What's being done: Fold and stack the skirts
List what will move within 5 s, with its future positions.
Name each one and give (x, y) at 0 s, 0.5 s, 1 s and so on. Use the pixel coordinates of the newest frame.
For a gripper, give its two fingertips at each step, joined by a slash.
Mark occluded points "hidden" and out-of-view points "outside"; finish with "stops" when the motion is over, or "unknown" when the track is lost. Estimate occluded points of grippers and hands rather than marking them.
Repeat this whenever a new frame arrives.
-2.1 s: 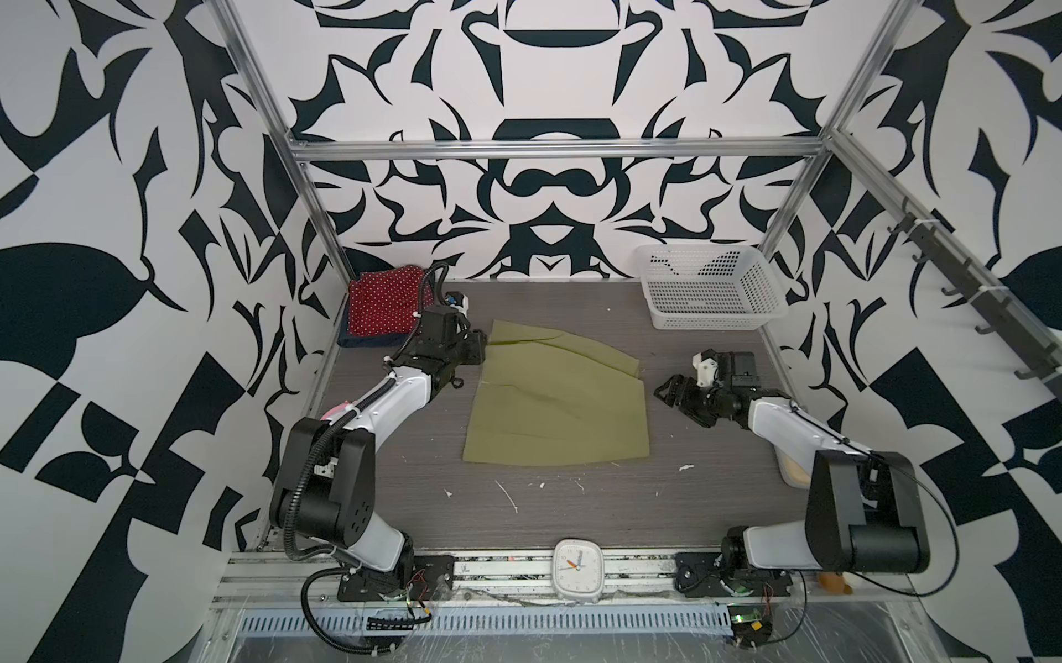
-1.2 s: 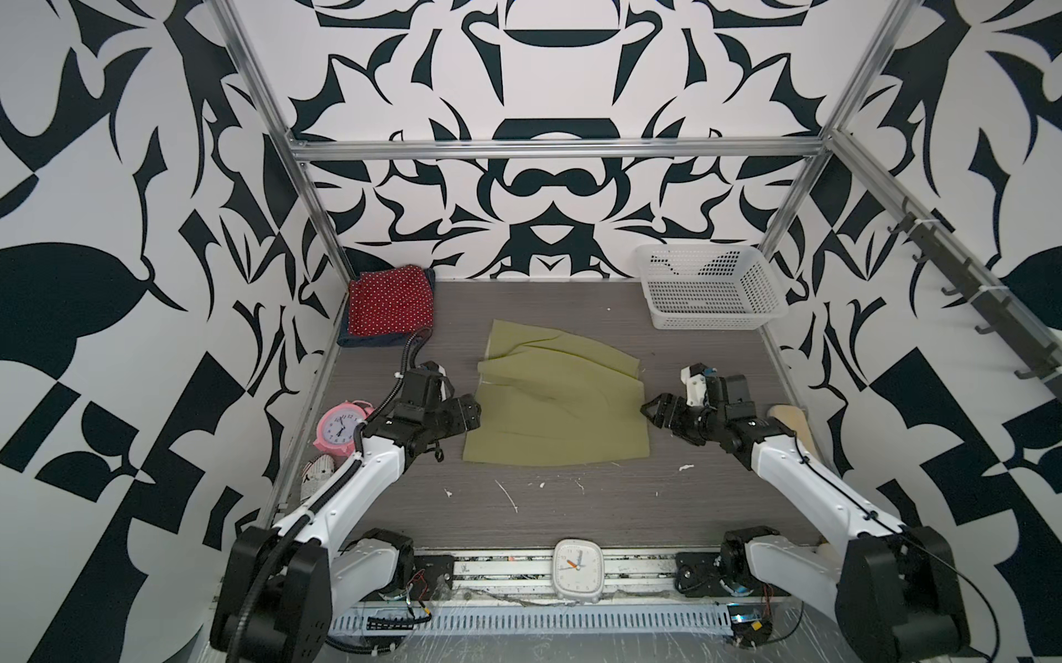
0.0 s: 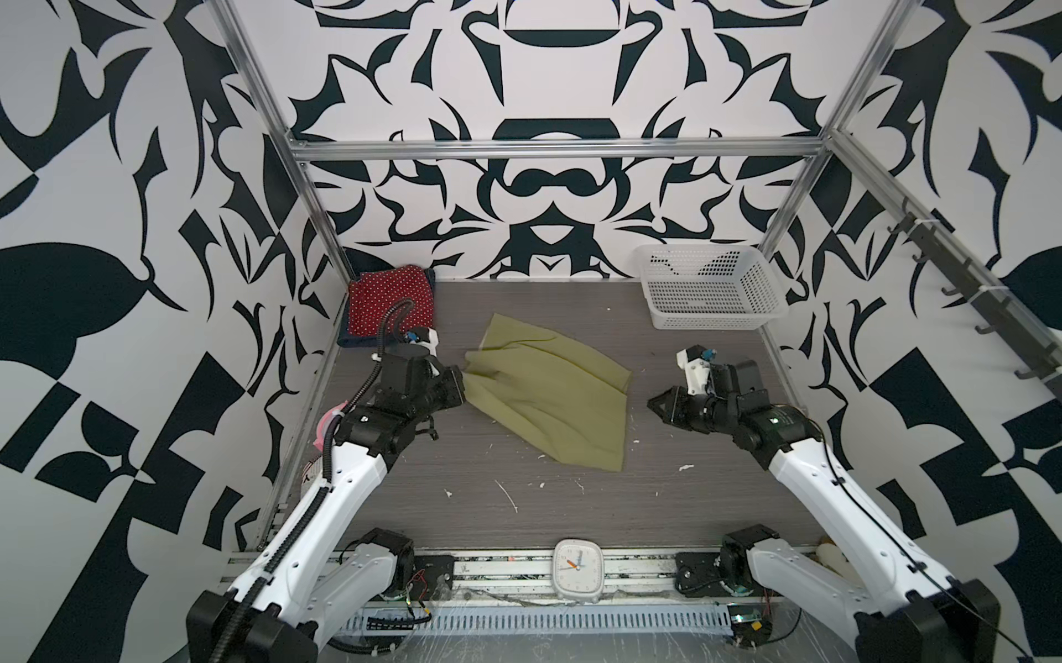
olive green skirt: (551, 390) (536, 403) (532, 402) (528, 404) (542, 416) (542, 412) (546, 400) stops
left gripper: (463, 376)/(463, 383) (458, 398)/(458, 406) (455, 397)/(456, 406) (435, 378)/(436, 386) (401, 332)/(403, 340) (423, 332)/(425, 340) (463, 307)/(464, 319) (462, 333)/(464, 356) (477, 421)/(477, 440) (492, 462)/(490, 478) (487, 480)/(484, 491)
right gripper: (647, 401)/(660, 416) (614, 469)/(631, 481) (586, 461)/(597, 471) (596, 416)/(603, 422) (639, 364)/(645, 371) (637, 370)/(643, 377) (623, 328)/(629, 339) (627, 346)/(638, 364) (636, 425)/(648, 438) (636, 437)/(648, 446) (633, 440)/(643, 448)

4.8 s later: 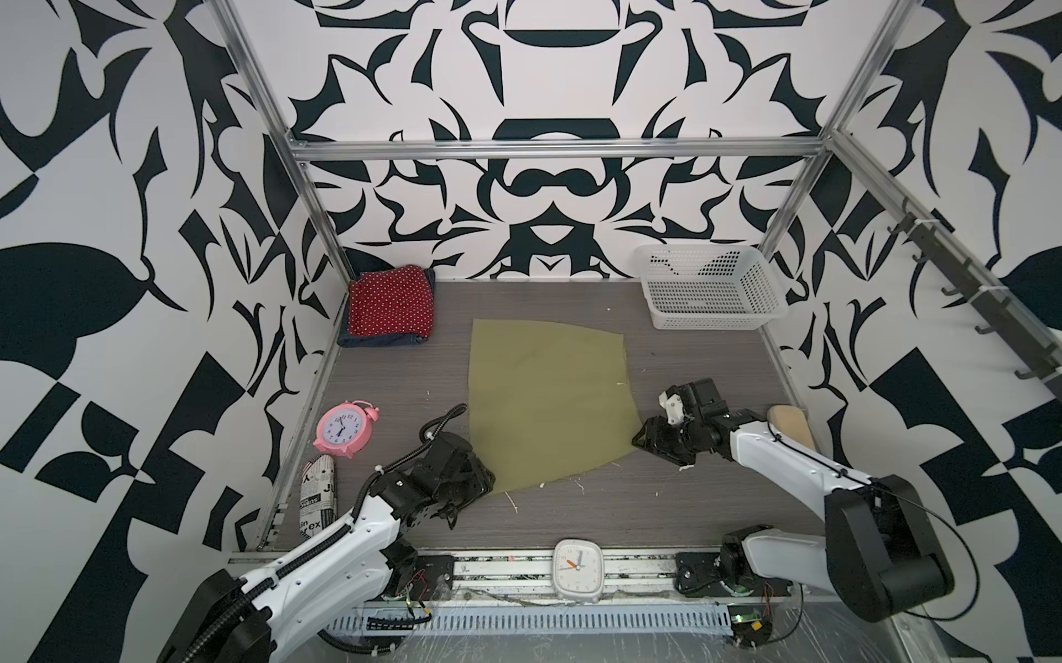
olive green skirt: (548, 403) (548, 403) (546, 401) (543, 400) (541, 399) (539, 396) (544, 399) (553, 404) (546, 391) (543, 383) (543, 378)
left gripper: (493, 476)/(489, 489) (480, 486)/(478, 494) (471, 477)/(471, 484) (466, 471)/(467, 478) (461, 465)/(462, 472) (457, 463)/(458, 470) (458, 453)/(459, 460) (463, 426)/(463, 433) (465, 369)/(465, 376) (473, 333)/(473, 339) (484, 319)/(483, 326)
right gripper: (632, 439)/(644, 448) (634, 441)/(642, 448) (634, 444)/(640, 449) (635, 451)/(641, 456) (635, 455)/(642, 460) (633, 450)/(640, 455) (638, 449)/(644, 455) (648, 444)/(653, 451) (647, 404)/(652, 411) (644, 380)/(649, 386) (639, 373)/(645, 381)

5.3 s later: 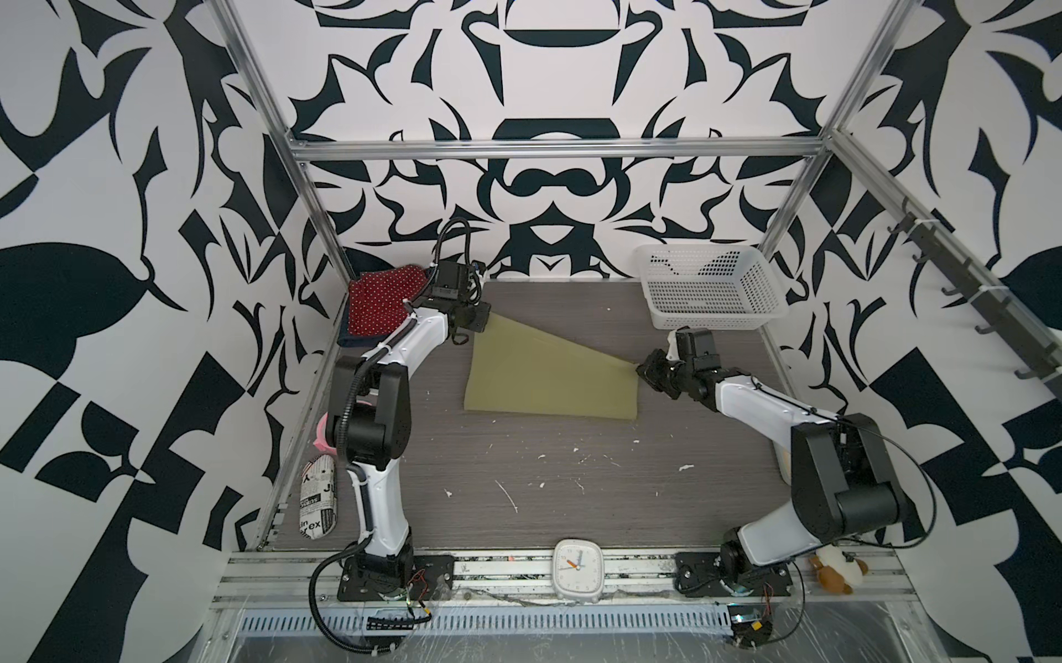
left gripper: (489, 310)/(488, 317) (488, 340)/(487, 349) (487, 371)/(485, 382) (484, 392)/(481, 405) (492, 387)/(489, 400) (528, 391)/(527, 405) (510, 407)/(508, 419) (497, 411)/(494, 422) (486, 397)/(484, 410) (501, 379)/(499, 392) (507, 379)/(505, 392)
right gripper: (636, 368)/(642, 376) (628, 378)/(636, 387) (621, 389)/(630, 398) (616, 394)/(626, 404) (604, 390)/(616, 401) (576, 396)/(588, 406) (568, 402)/(578, 410) (544, 406)/(555, 413) (544, 393)/(556, 403) (601, 380)/(613, 392) (623, 383)/(634, 393)

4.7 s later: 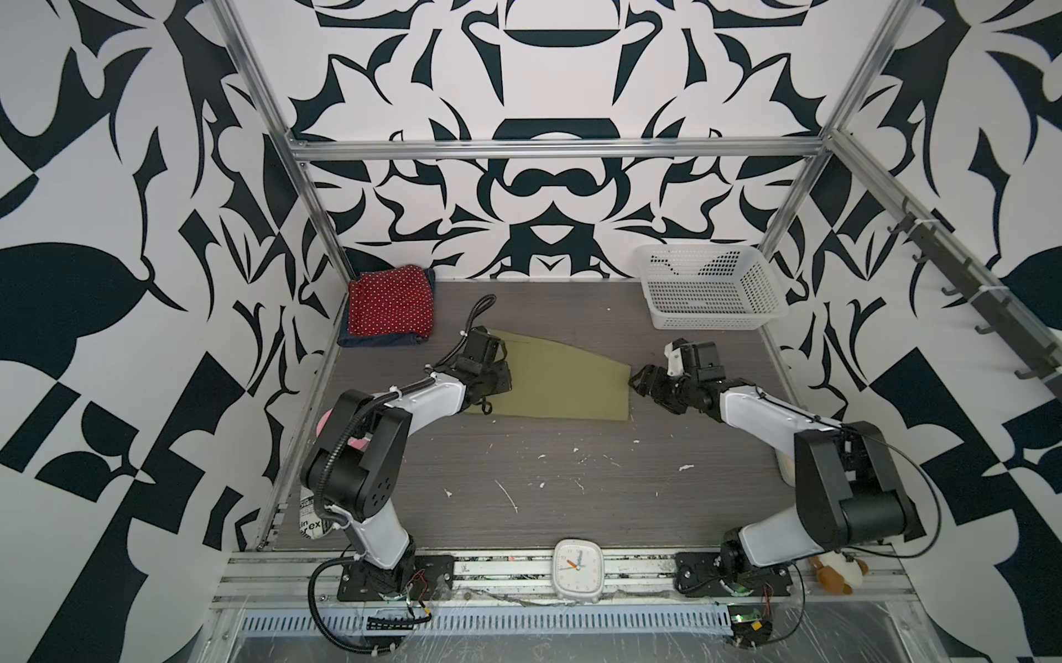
olive green skirt: (543, 380) (545, 380) (547, 380) (565, 381) (574, 382) (567, 380) (582, 380) (589, 380) (584, 378) (585, 378) (575, 377)
left gripper: (509, 376)/(508, 390) (506, 381)/(504, 394) (503, 386)/(500, 398) (544, 384)/(541, 397) (575, 384)/(573, 397) (567, 383)/(564, 397) (544, 372)/(543, 388) (548, 365)/(548, 380) (591, 371)/(589, 386) (604, 384)/(601, 398) (604, 388)/(600, 401)
right gripper: (629, 381)/(640, 393) (620, 384)/(631, 394) (611, 386)/(621, 394) (628, 383)/(635, 392) (630, 376)/(635, 384) (607, 362)/(611, 369) (629, 361)/(634, 369) (640, 362)/(645, 370) (629, 363)/(634, 370) (633, 366)/(638, 372) (608, 364)/(613, 371)

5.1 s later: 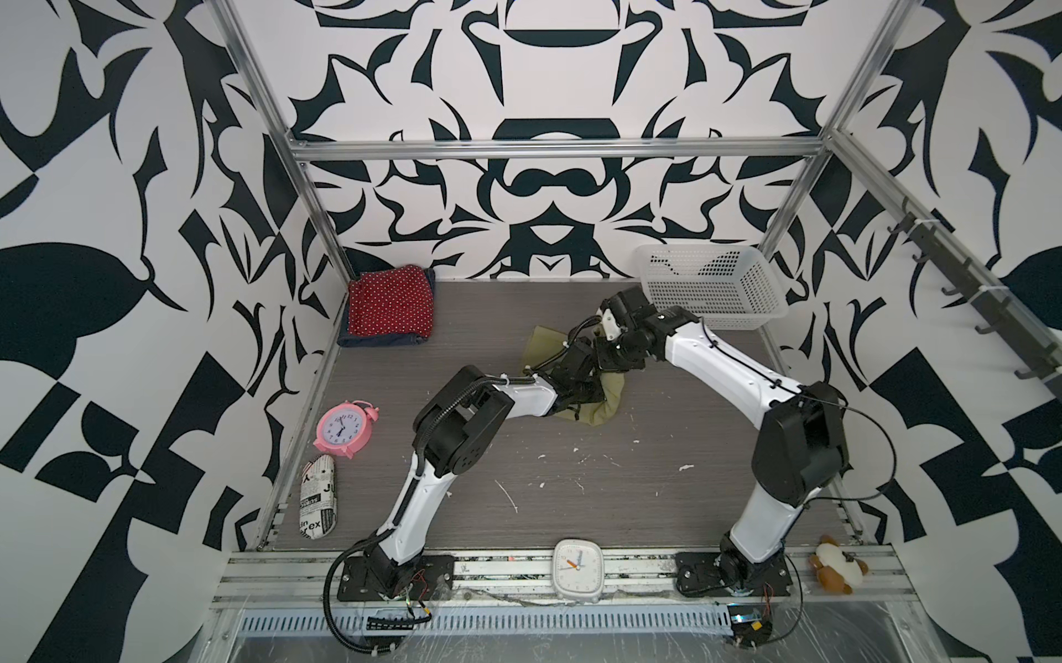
olive green skirt: (571, 376) (556, 376) (569, 371) (608, 383) (601, 383) (595, 383) (587, 384) stops
left gripper: (602, 388)/(599, 401) (582, 393)/(579, 406) (539, 365)/(538, 380) (569, 359)/(568, 381) (549, 387)/(548, 404) (559, 391)/(556, 409) (558, 393)/(555, 411) (533, 378)/(531, 396) (526, 384)/(524, 403) (562, 375)/(560, 397) (558, 396)/(555, 416)
right gripper: (599, 363)/(604, 370) (582, 361)/(587, 370) (617, 353)/(622, 361) (657, 360)/(662, 367) (639, 356)/(644, 363) (620, 356)/(626, 363) (574, 362)/(582, 367) (568, 363)/(576, 368) (539, 359)/(553, 364) (606, 388)/(619, 398) (613, 410)/(627, 420)

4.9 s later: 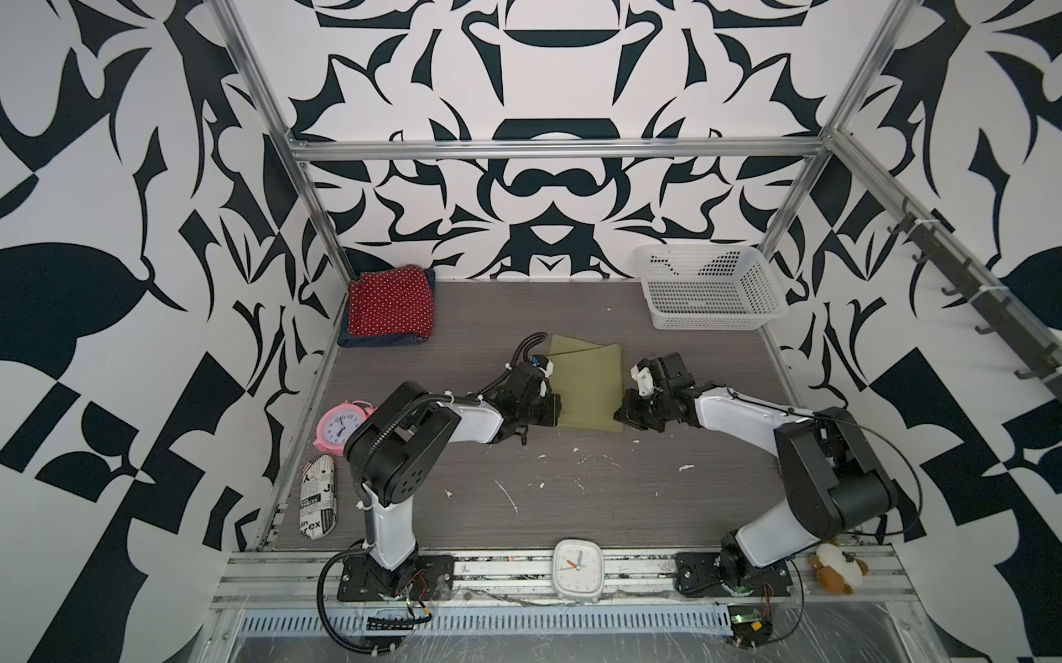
left gripper: (559, 403)/(556, 423) (552, 370)/(550, 391) (548, 350)/(546, 369) (550, 352)/(548, 370) (558, 366)/(554, 384) (561, 376)/(556, 394) (554, 382)/(549, 398) (553, 378)/(549, 396) (556, 363)/(551, 380) (573, 363)/(563, 376) (568, 375)/(558, 387)
right gripper: (614, 414)/(627, 424) (611, 391)/(626, 402) (610, 378)/(623, 388) (608, 377)/(620, 386) (605, 382)/(617, 391) (602, 388)/(614, 396) (602, 385)/(614, 395) (609, 378)/(622, 390) (619, 391)/(632, 401) (612, 390)/(624, 399) (608, 385)/(621, 394)

